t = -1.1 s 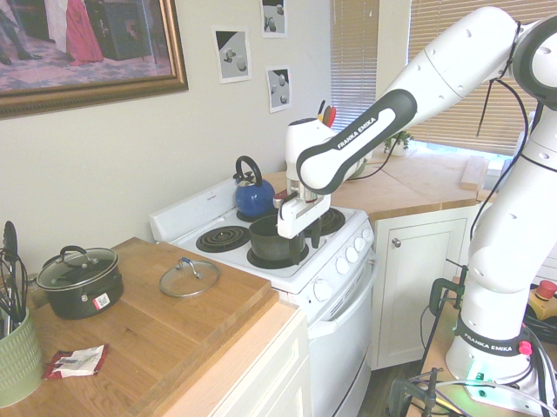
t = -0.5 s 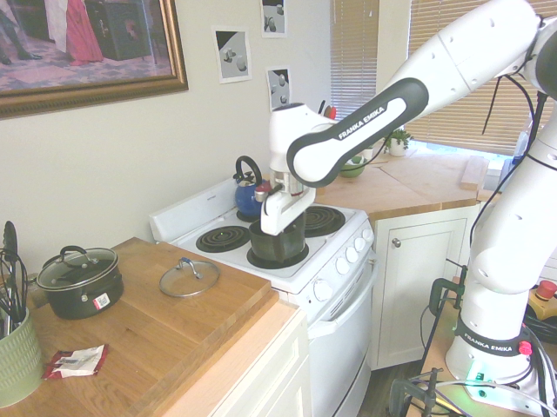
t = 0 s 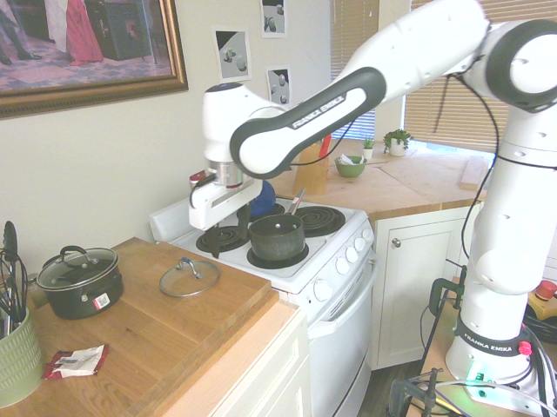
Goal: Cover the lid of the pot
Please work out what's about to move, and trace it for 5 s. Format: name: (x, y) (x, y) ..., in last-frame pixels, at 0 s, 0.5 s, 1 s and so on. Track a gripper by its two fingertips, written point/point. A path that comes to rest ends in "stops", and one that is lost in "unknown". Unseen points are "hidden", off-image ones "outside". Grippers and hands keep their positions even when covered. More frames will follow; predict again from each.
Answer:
small glass lid with metal handle: (190, 278) (190, 278) (190, 278) (190, 278) (190, 278) (190, 278) (191, 270) (198, 238) (204, 207) (247, 190) (274, 208)
robot gripper: (216, 258)/(243, 239) (174, 265)/(204, 247) (167, 267)/(198, 251) (171, 274)/(200, 256) (174, 276)/(198, 260) (181, 273)/(194, 264) (185, 262)/(192, 257) (191, 230)/(198, 226) (198, 198)/(205, 195) (242, 182)/(249, 179) (268, 200)/(275, 197)

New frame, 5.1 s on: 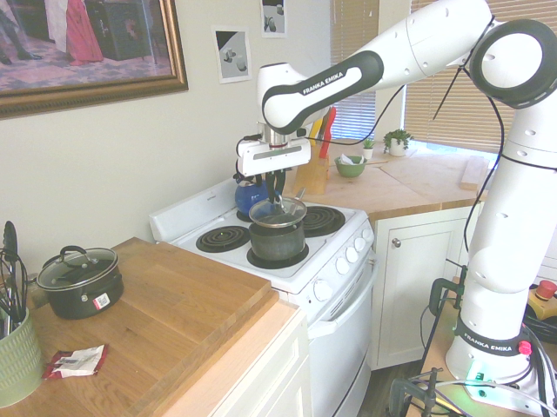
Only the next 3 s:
small glass lid with metal handle: (278, 211) (270, 209) (265, 208) (271, 211) (274, 220) (277, 224) (277, 225)
robot gripper: (272, 203)/(278, 200) (265, 201)/(272, 198) (260, 200)/(267, 197) (266, 204)/(273, 200) (269, 212)/(275, 209) (272, 217)/(279, 213) (272, 218)/(280, 214)

